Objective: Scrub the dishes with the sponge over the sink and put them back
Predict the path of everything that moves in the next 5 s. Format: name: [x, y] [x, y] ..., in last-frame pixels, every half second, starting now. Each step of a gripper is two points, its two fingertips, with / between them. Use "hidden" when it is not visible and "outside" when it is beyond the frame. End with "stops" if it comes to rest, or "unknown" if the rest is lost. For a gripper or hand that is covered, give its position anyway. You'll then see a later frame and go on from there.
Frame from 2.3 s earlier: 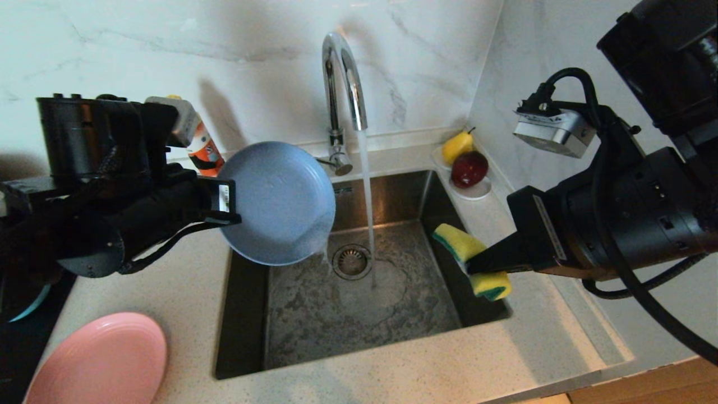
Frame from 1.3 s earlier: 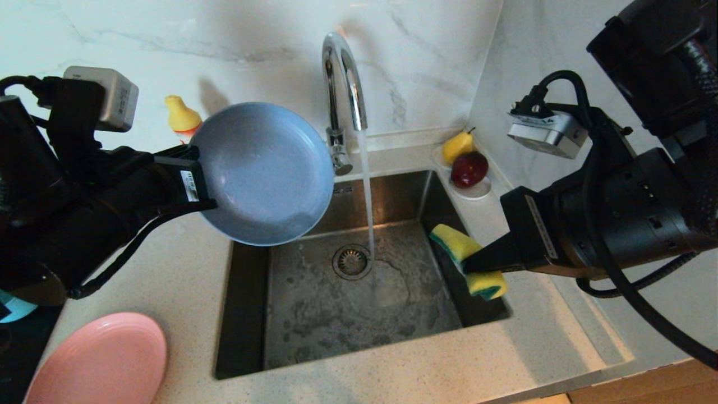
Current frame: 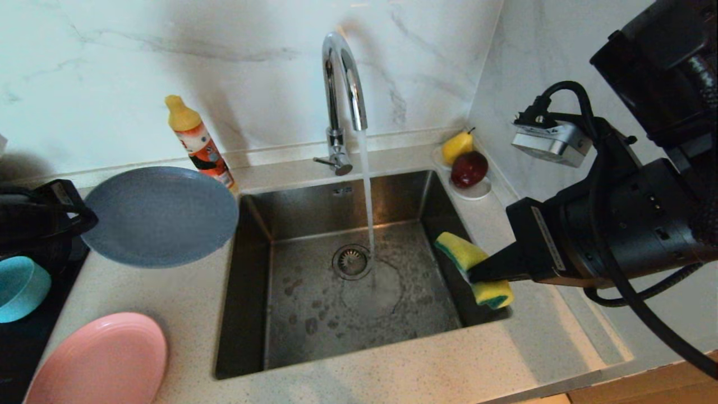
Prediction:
blue plate: [158, 217] [140, 226] [121, 236] [129, 240] [130, 241] [131, 246] stops
yellow and green sponge: [473, 270] [472, 271] [470, 272] [475, 272] [478, 272] [478, 274] [483, 281] [491, 291] [490, 292] [478, 293] [472, 295]
robot's left gripper: [83, 216]/[84, 216] [49, 239]/[50, 238] [51, 249]/[52, 249] [66, 256]/[67, 256] [67, 259]/[68, 258] [64, 270]/[79, 258] [34, 264]/[73, 235] [35, 299]/[36, 298] [29, 351]/[30, 351] [7, 378]/[51, 358] [17, 393]/[77, 359]
robot's right gripper: [476, 275]/[477, 275] [471, 276]/[473, 276] [473, 276]/[474, 276] [478, 277]/[479, 277] [480, 276]/[482, 276] [480, 276]/[481, 277] [483, 283]/[484, 283] [491, 297]/[493, 297] [496, 297]/[497, 297] [477, 295]/[478, 295] [472, 300]/[474, 300]

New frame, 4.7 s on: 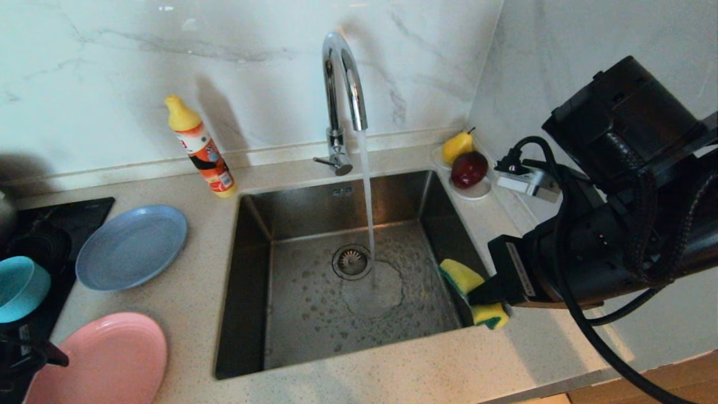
blue plate: [131, 248] [131, 248] [131, 248] [131, 248] [131, 245] [131, 232] [131, 223] stops
pink plate: [96, 370] [105, 368] [112, 366] [118, 364] [125, 358] [130, 340] [142, 322] [176, 306] [210, 290] [257, 276] [312, 262]
yellow and green sponge: [472, 294] [471, 296] [474, 294] [476, 291] [478, 288] [480, 288] [482, 286] [485, 284] stops
robot's left gripper: [5, 390]/[61, 362] [32, 391]/[91, 351] [42, 391]/[102, 348] [52, 387]/[98, 353] [74, 368]/[76, 366] [74, 364]/[74, 364] [53, 355]/[54, 354] [50, 340]/[51, 340] [108, 307]/[109, 307] [203, 260]/[204, 260] [266, 246]/[267, 245]
robot's right gripper: [475, 299]/[476, 299] [472, 300]/[474, 300] [475, 305]/[476, 306] [476, 305]/[477, 305] [480, 289]/[482, 290] [481, 290]/[482, 290] [483, 290]/[484, 290] [485, 290]/[486, 290] [491, 283]/[493, 284] [486, 277]/[487, 278] [484, 277]/[486, 277]

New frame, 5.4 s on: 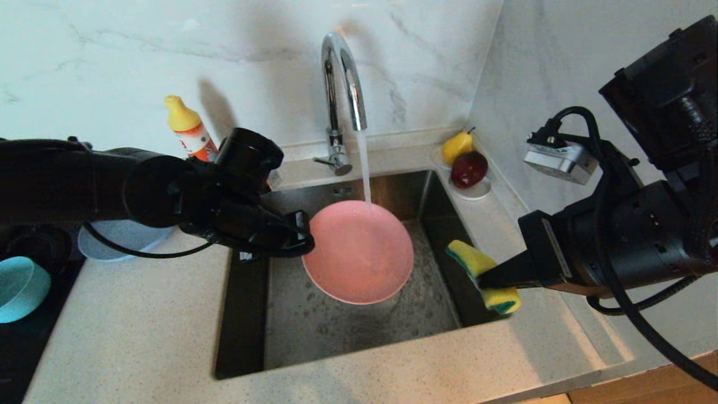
pink plate: [357, 251] [370, 253] [367, 258] [318, 234] [274, 204] [258, 181] [258, 198] [271, 249] [289, 278] [308, 294] [330, 296]
yellow and green sponge: [482, 277] [482, 278] [482, 281] [480, 282] [478, 281] [478, 281] [477, 283] [459, 302] [414, 354] [369, 387] [324, 399]
robot's left gripper: [301, 249]/[302, 249] [320, 250]/[321, 250] [322, 253]/[322, 253] [265, 230]/[266, 230] [210, 191]/[211, 191] [189, 155]/[190, 155] [191, 172]/[192, 172] [208, 238]/[208, 238] [219, 259]/[220, 259] [241, 264]/[242, 264] [267, 257]/[268, 257]
robot's right gripper: [485, 281]/[486, 281] [485, 282]/[486, 283] [485, 286]/[486, 286] [482, 285]/[483, 286] [480, 284]/[482, 285] [480, 284]/[482, 284] [480, 286]/[482, 286] [470, 293]/[472, 293] [426, 341]/[428, 341] outside outside

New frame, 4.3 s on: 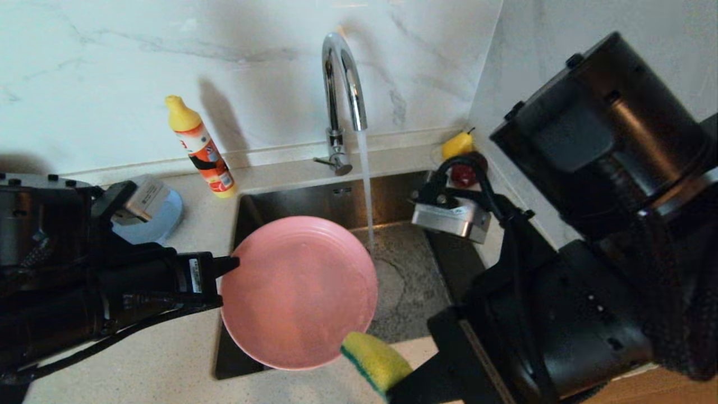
pink plate: [298, 293] [320, 295] [336, 297] [339, 301] [342, 308] [342, 314] [342, 318] [340, 319] [337, 326] [336, 337] [336, 339]
yellow and green sponge: [390, 382] [345, 393] [312, 402] hidden [306, 382] [313, 370] [321, 356] [340, 326] [353, 299] [346, 296] [328, 323]
robot's left gripper: [232, 262]/[233, 262] [254, 263]/[255, 263] [272, 259]/[273, 259] [278, 259]/[279, 260] [278, 269]/[278, 270] [278, 270]/[279, 270] [275, 273]/[276, 273] [271, 277]/[272, 277] [269, 281]/[270, 281] [269, 298]/[270, 299] [270, 292]/[271, 292]
robot's right gripper: [393, 394]/[395, 393] outside outside outside [320, 382]/[322, 382] [323, 358]/[325, 357] [324, 356]/[326, 356] [346, 321]/[347, 321] [367, 294]/[368, 294] [348, 288]/[349, 288] [318, 326]/[319, 326]

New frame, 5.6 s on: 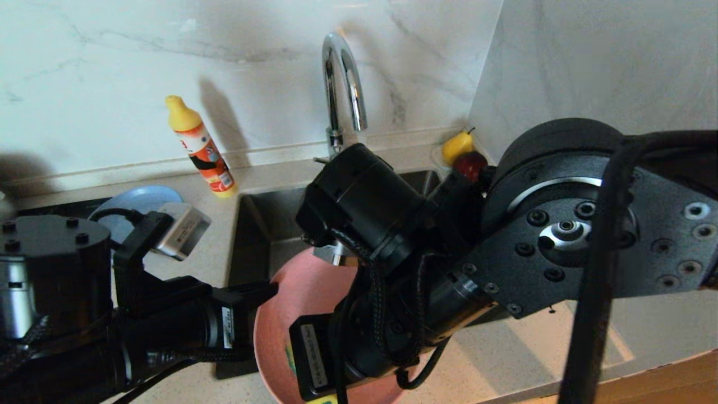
pink plate: [339, 331] [340, 325] [340, 323] [341, 320] [342, 314] [345, 310] [352, 301] [361, 277] [371, 259] [367, 249] [346, 248]
yellow and green sponge: [311, 374] [317, 365] [343, 329] [374, 302] [377, 328] [357, 343] [381, 300] [458, 218] [489, 238] [501, 253] [491, 262]
robot's left gripper: [271, 286]/[272, 286] [271, 283]/[272, 284] [272, 283]/[272, 284] [271, 280]/[272, 280] [272, 270]/[272, 270] [273, 267]/[274, 267] [285, 263]/[285, 263] [300, 253]/[300, 253] [321, 238]/[322, 238] [329, 233]/[330, 233] [312, 230]/[312, 230]
robot's right gripper: [310, 378]/[312, 378] [317, 373]/[319, 373] [355, 313]/[356, 313] [384, 294]/[386, 295] [381, 332]/[382, 332] [346, 369]/[347, 369] [373, 300]/[374, 300] [461, 218]/[462, 219] [499, 236]/[500, 236] [505, 262]/[506, 262] [504, 270]/[505, 270]

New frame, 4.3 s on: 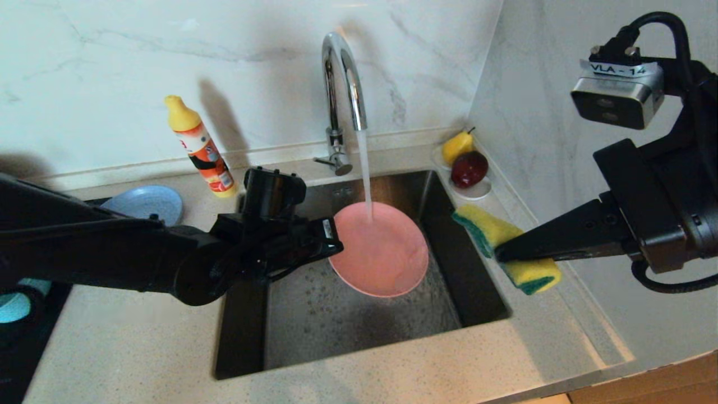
pink plate: [377, 249] [356, 248] [335, 247] [309, 241] [282, 235] [255, 228] [239, 219] [223, 210] [212, 223] [214, 295] [206, 319]
yellow and green sponge: [506, 249] [495, 258] [485, 267] [483, 273] [481, 277] [480, 282] [481, 282] [481, 280] [482, 281] [483, 287] [484, 292]
robot's left gripper: [326, 233]/[326, 233] [328, 232]/[329, 232] [290, 226]/[291, 226] [236, 217]/[237, 217] [206, 208]/[206, 208] [191, 200]/[192, 201] [163, 203]/[164, 203] [143, 187]/[144, 187] [131, 183]/[132, 183] [149, 255]/[150, 255] [136, 288]/[137, 288]
robot's right gripper: [504, 253]/[505, 253] [506, 266]/[507, 267] [489, 272]/[490, 272] [477, 280]/[478, 280] [480, 284]/[481, 284] [481, 286]/[482, 286] [480, 282]/[481, 283] [481, 282]/[482, 282] [482, 284]/[484, 285] [483, 289]/[484, 290] [483, 293]/[484, 293]

